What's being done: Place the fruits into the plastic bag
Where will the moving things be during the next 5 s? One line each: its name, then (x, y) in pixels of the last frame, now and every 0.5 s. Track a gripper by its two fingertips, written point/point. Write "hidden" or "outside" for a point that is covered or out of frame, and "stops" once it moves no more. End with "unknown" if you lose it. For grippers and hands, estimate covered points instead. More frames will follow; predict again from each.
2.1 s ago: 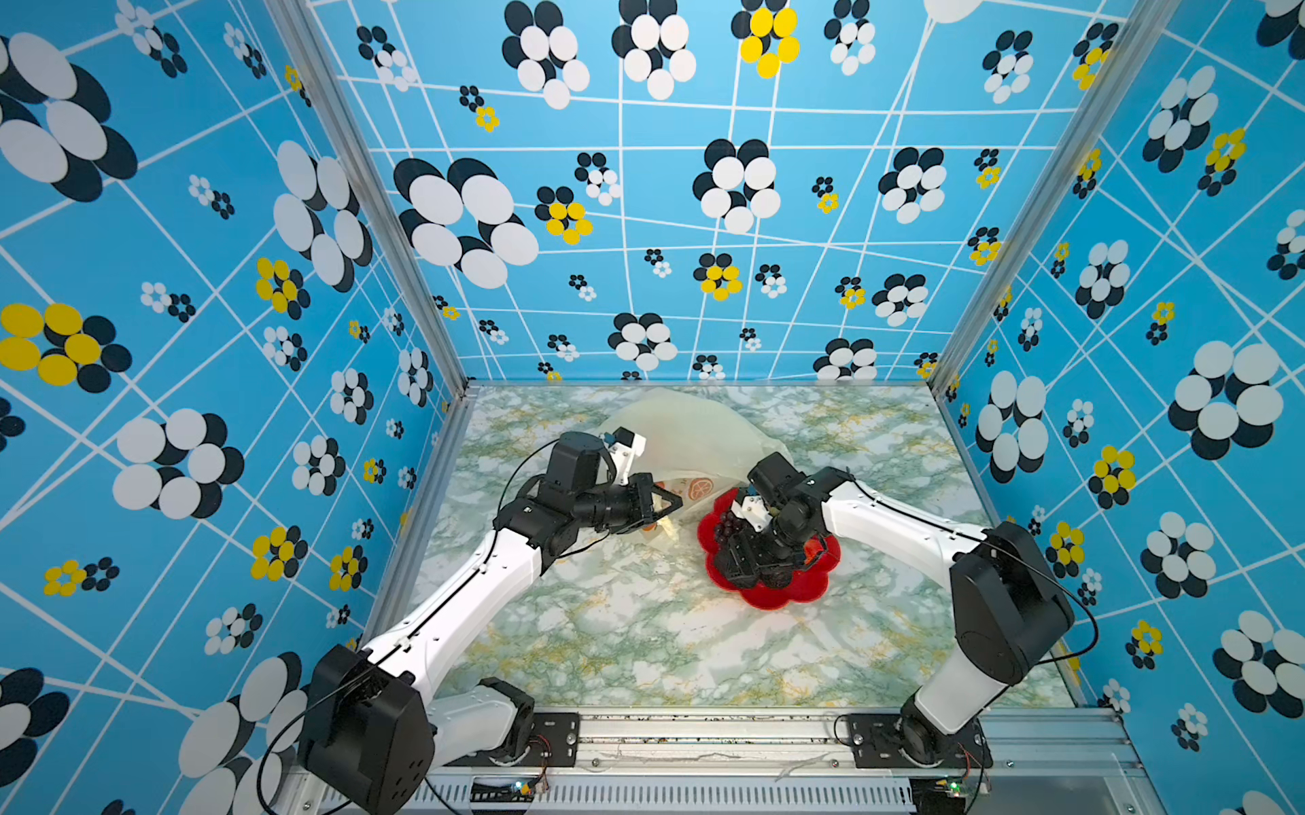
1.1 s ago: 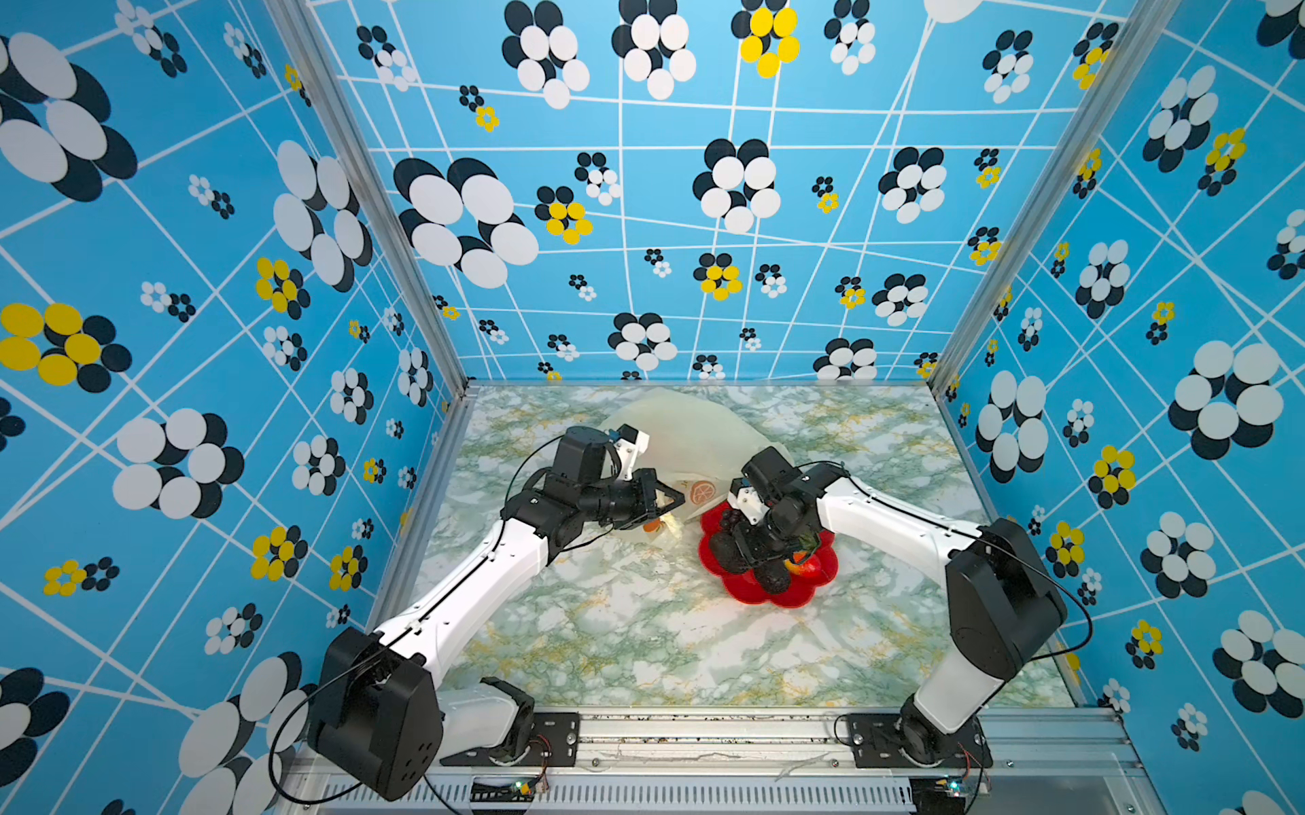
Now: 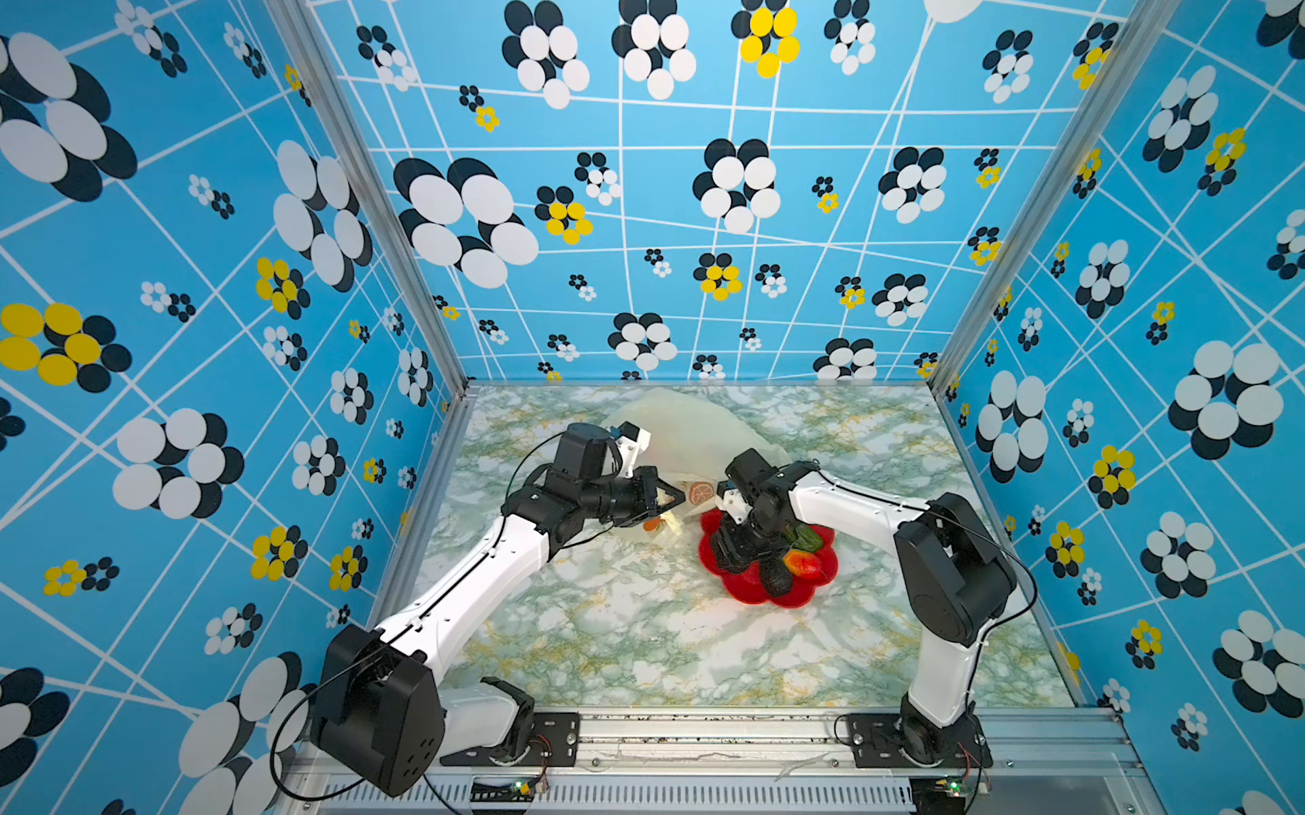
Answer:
dark brown round fruit: (734, 552) (734, 550) (731, 536) (700, 495) (679, 482) (684, 468) (691, 465) hidden hidden hidden hidden
robot's right gripper: (719, 564)/(746, 557) (725, 565)/(746, 560) (729, 551)/(749, 547) (698, 508)/(716, 508) (661, 522)/(678, 524) (663, 453)/(686, 462) (679, 459)/(716, 473) (747, 531)/(795, 529) (766, 566)/(817, 562) (752, 577)/(795, 571) (754, 581)/(791, 574)

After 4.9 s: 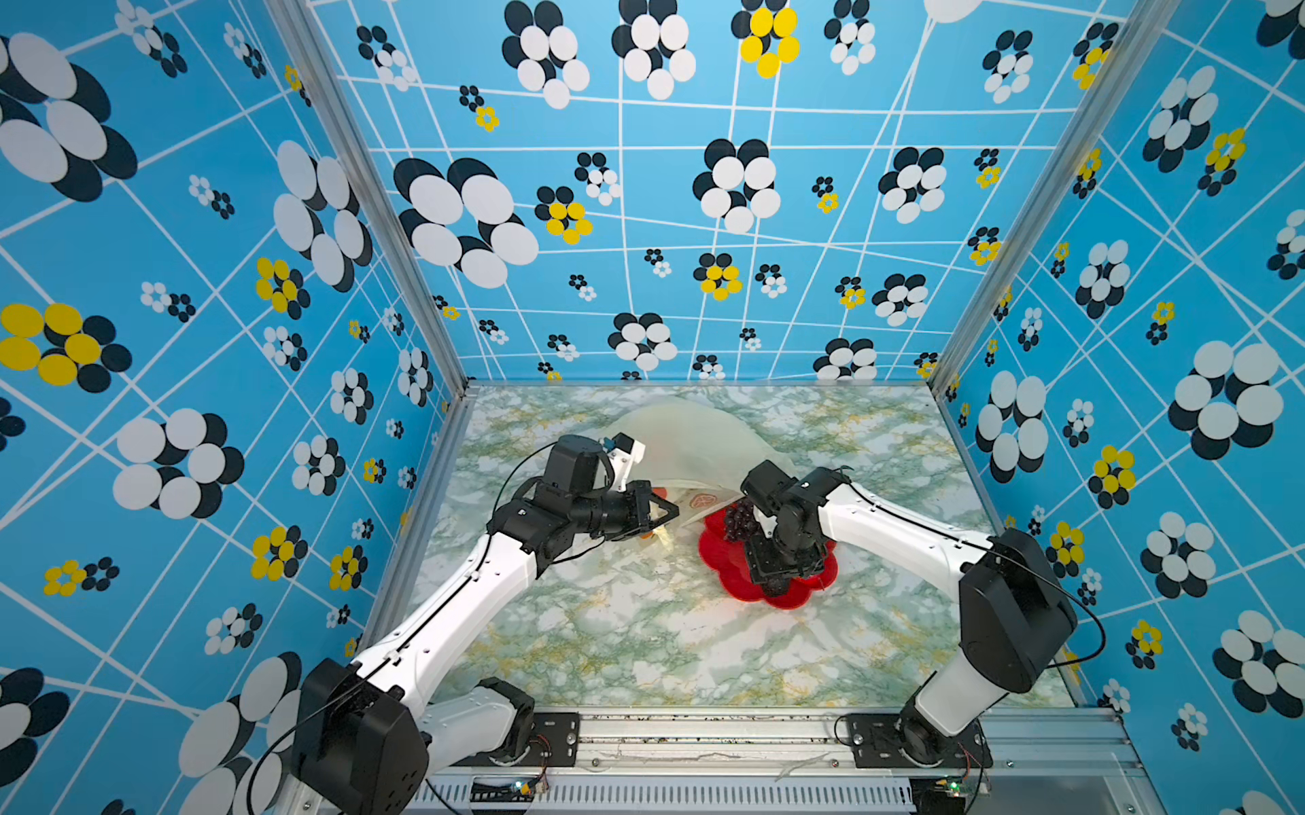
dark avocado: (773, 575) (769, 570) (769, 568) (741, 543) (713, 519) (683, 495) (690, 473) hidden hidden hidden hidden
robot's right gripper: (754, 580)/(791, 574) (757, 587)/(788, 581) (760, 587)/(784, 582) (739, 559)/(762, 557) (671, 529)/(688, 535) (665, 501)/(681, 511) (667, 457)/(701, 479) (710, 429)/(752, 437) (790, 447)/(845, 447) (809, 485)/(866, 489) (784, 534)/(829, 535)

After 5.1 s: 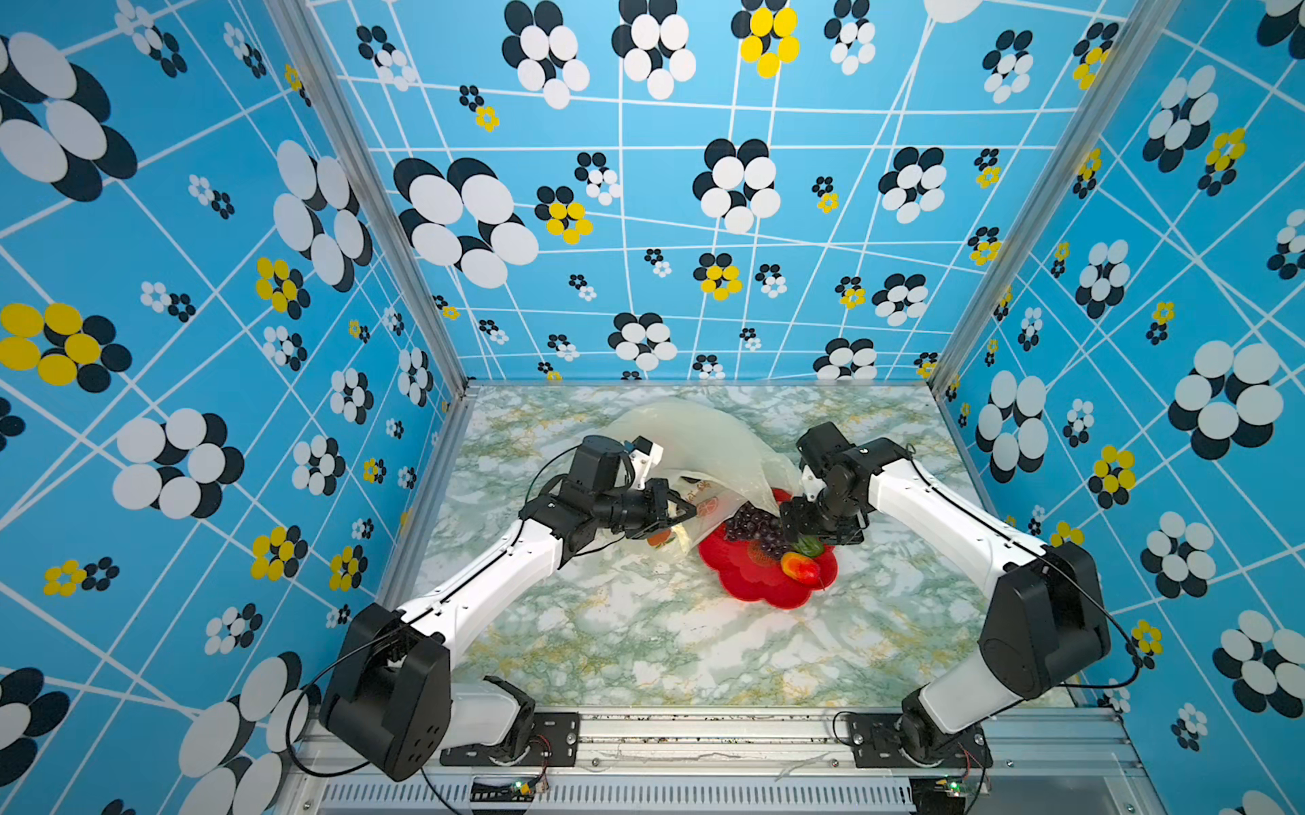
red-orange mango: (801, 568) (801, 568) (788, 565) (771, 553) (755, 535) (740, 516) (723, 495) (705, 490) (689, 495) (678, 482) (673, 459)
robot's right gripper: (783, 541)/(826, 542) (782, 566)/(821, 565) (776, 576)/(809, 575) (785, 577)/(805, 576) (781, 557)/(800, 558) (739, 521)/(754, 528) (718, 488)/(729, 498) (705, 488)/(716, 498) (680, 505)/(691, 515) (661, 484)/(673, 494) (666, 430)/(686, 450)

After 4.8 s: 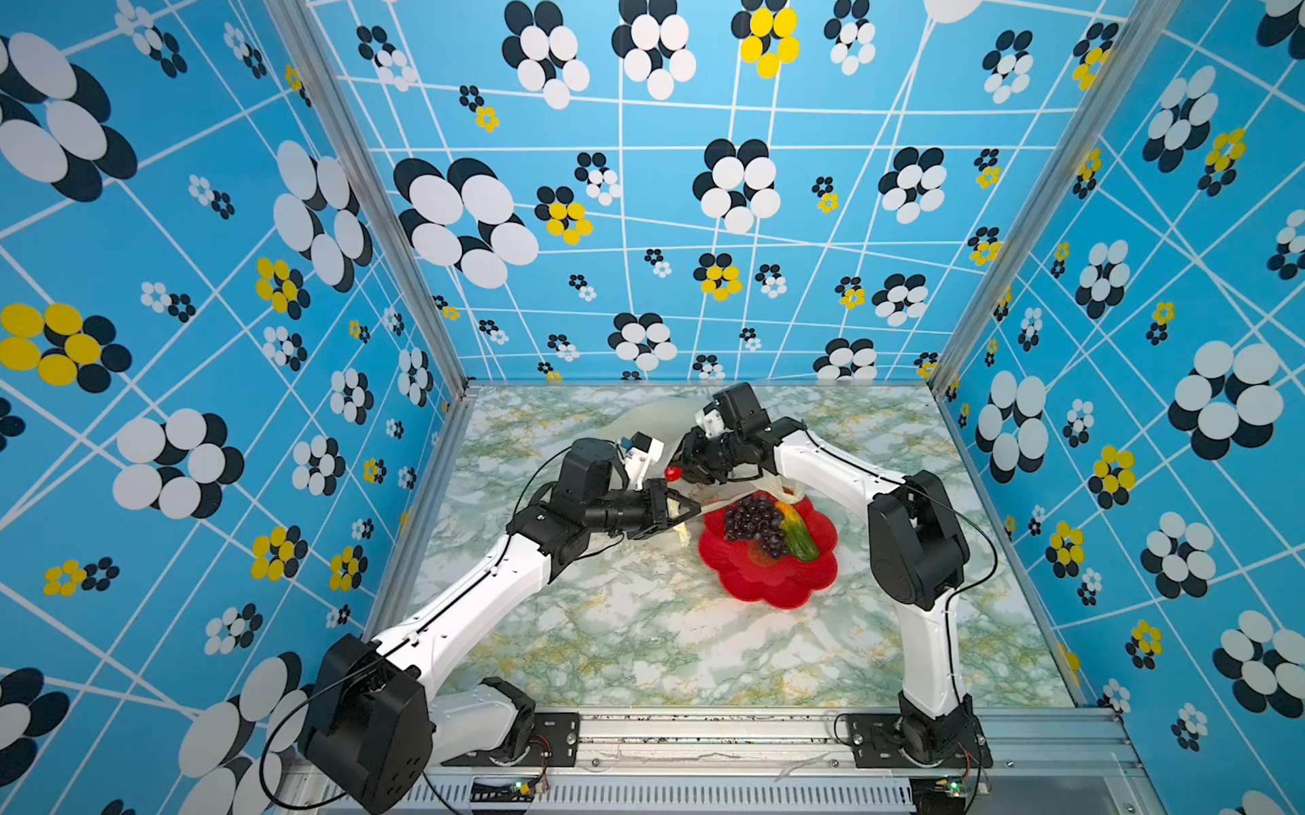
translucent plastic bag: (695, 458) (693, 454) (695, 456) (706, 465) (709, 469) (710, 468) (712, 467) (720, 468) stops
robot's right gripper: (664, 461)/(676, 471) (668, 423)/(692, 447) (707, 438)/(742, 451) (745, 484)/(784, 489) (715, 498)/(739, 508) (719, 445)/(728, 446) (659, 388)/(658, 400) (691, 289)/(699, 301) (858, 425)/(910, 448) (812, 543)/(860, 554) (793, 541)/(835, 544)

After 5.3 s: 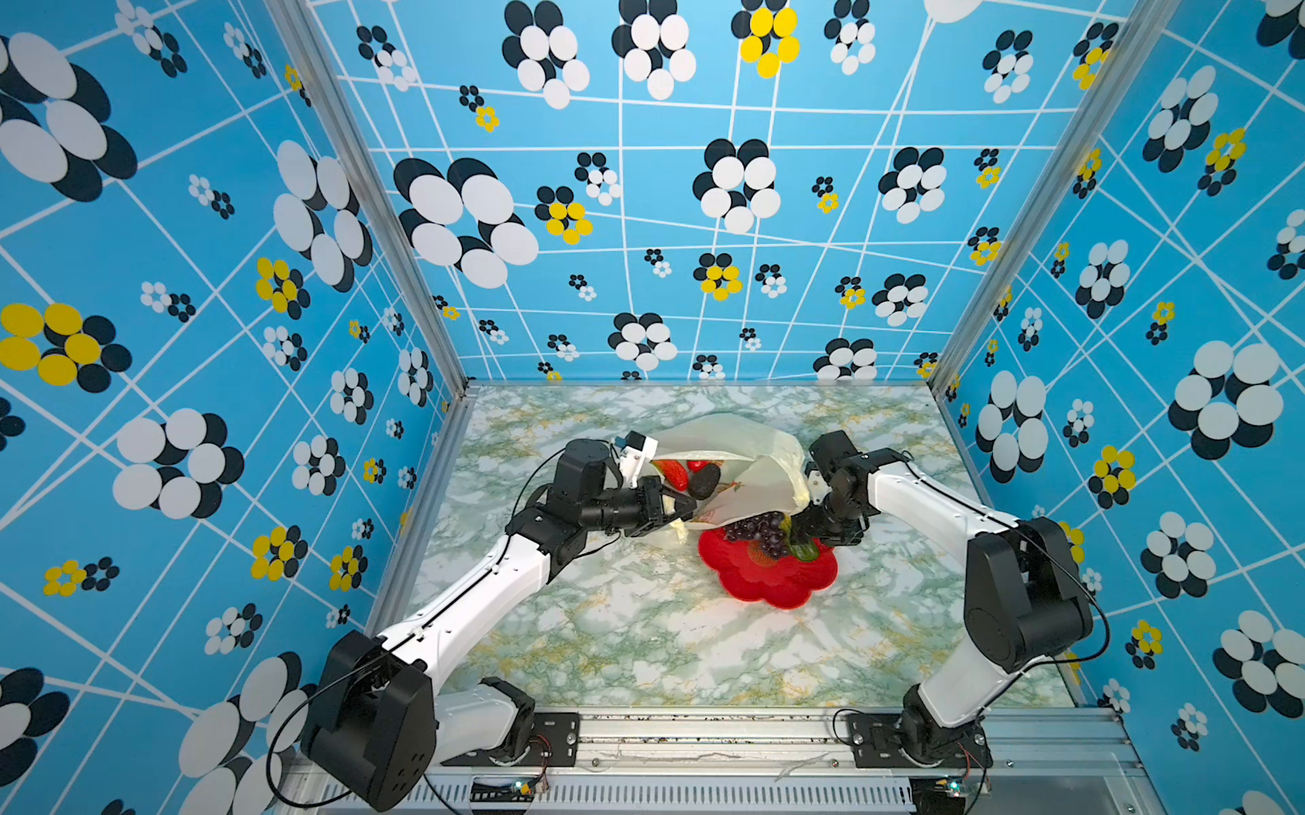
green-orange papaya: (795, 532) (795, 531) (799, 527) (820, 504) (810, 477) (718, 532) (690, 499) (680, 478) stops
robot's right gripper: (792, 542)/(824, 543) (786, 539)/(810, 541) (788, 531)/(804, 532) (820, 525)/(837, 529) (779, 488)/(791, 492) (714, 554)/(727, 559) (681, 482)/(693, 490) (654, 438)/(681, 461) (667, 427)/(695, 448) (668, 407)/(691, 427) (735, 363)/(758, 377)

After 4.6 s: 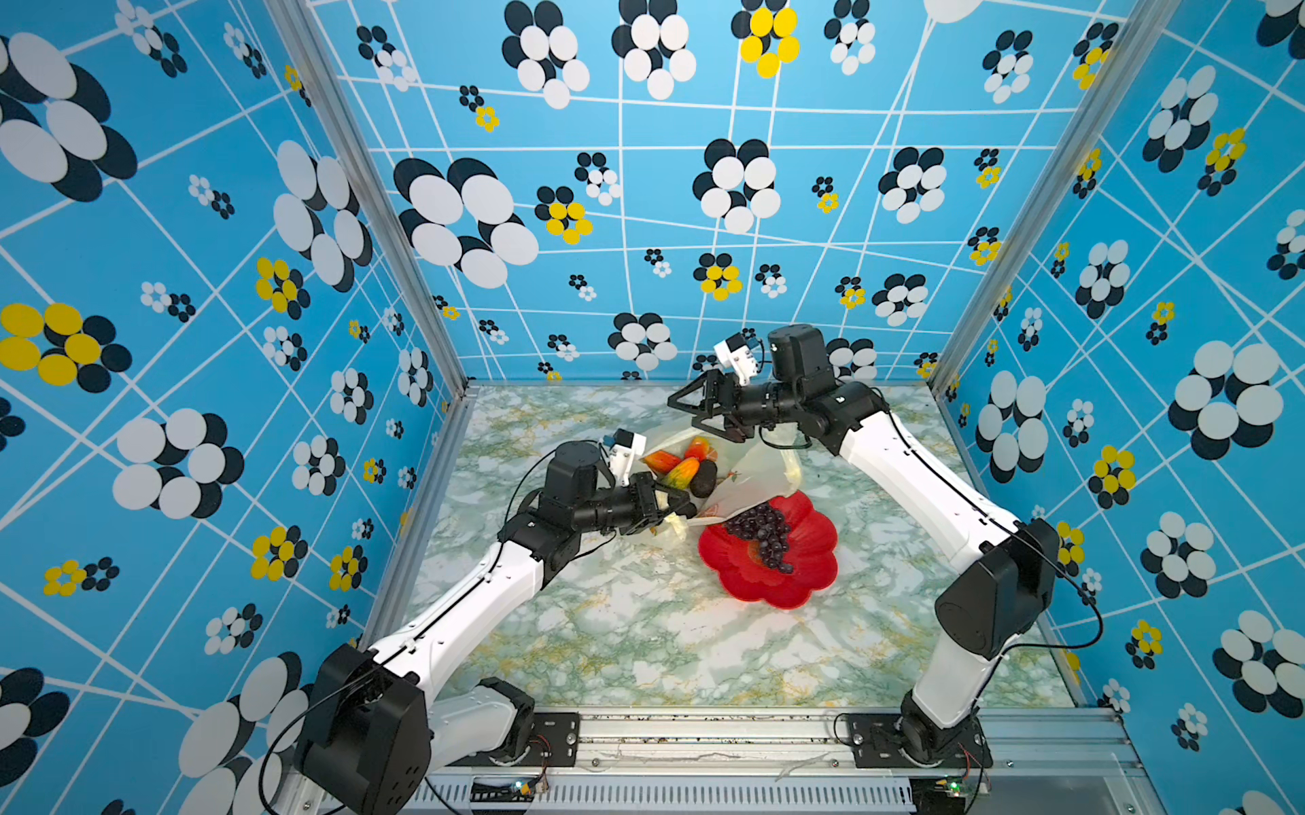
robot's left gripper: (689, 497)/(689, 497) (689, 495)/(689, 495) (685, 493)/(685, 493) (684, 492)/(684, 492) (684, 493)/(684, 493) (684, 491)/(684, 491) (683, 483)/(683, 483) (678, 473)/(678, 473) stops
robot's right gripper: (670, 402)/(692, 421) (762, 362)/(789, 376) (816, 438)/(861, 454) (818, 464)/(866, 478) (809, 493)/(857, 507) (787, 490)/(825, 474) (731, 557)/(758, 541) (741, 536)/(781, 513) (737, 537)/(773, 515) (733, 554)/(771, 536) (731, 545)/(768, 524)

